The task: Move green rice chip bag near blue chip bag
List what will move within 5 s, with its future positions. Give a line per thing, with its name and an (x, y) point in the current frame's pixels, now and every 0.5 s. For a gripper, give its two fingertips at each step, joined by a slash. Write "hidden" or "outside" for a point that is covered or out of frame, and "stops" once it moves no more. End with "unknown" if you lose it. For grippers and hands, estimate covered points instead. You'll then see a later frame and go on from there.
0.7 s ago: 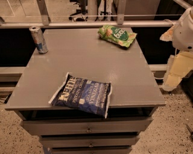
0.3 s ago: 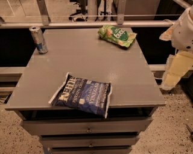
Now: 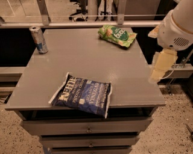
green rice chip bag: (117, 36) (117, 36) (117, 36) (117, 36) (117, 36) (117, 36) (116, 35) (113, 36) (104, 39) (103, 46) (108, 53)
robot gripper: (153, 82)/(148, 35) (121, 62)/(124, 24) (111, 52)/(116, 21) (110, 48)/(116, 22) (109, 43)/(116, 23) (110, 41)/(115, 27) (112, 39)/(114, 30) (111, 39)/(112, 33) (106, 40)/(106, 35) (106, 44)/(106, 38) (111, 49)/(109, 42)

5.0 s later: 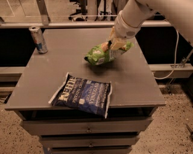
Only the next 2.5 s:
green rice chip bag: (108, 53) (113, 57) (115, 65) (115, 66) (114, 66) (113, 66)
robot gripper: (111, 49)/(109, 42) (116, 53)/(114, 46) (119, 61)/(117, 52) (119, 65)/(116, 57) (123, 76)/(112, 54) (134, 74)/(119, 37)

